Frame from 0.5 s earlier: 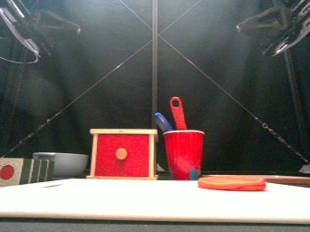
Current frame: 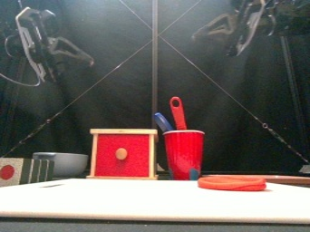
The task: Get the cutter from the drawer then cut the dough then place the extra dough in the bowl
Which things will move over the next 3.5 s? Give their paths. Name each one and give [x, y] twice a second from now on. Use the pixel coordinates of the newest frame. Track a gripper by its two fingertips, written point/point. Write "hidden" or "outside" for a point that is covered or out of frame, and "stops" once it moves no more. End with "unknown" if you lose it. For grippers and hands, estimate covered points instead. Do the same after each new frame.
left gripper: [93, 61]/[91, 64] [102, 85]/[97, 92] [112, 108]/[103, 119] [122, 132]/[109, 146] [127, 144]/[113, 158] [129, 153]/[118, 163] stops
right gripper: [193, 36]/[194, 40] [173, 69]/[176, 72] [154, 102]/[157, 103] [135, 134]/[139, 135] [137, 137]/[141, 137] stops

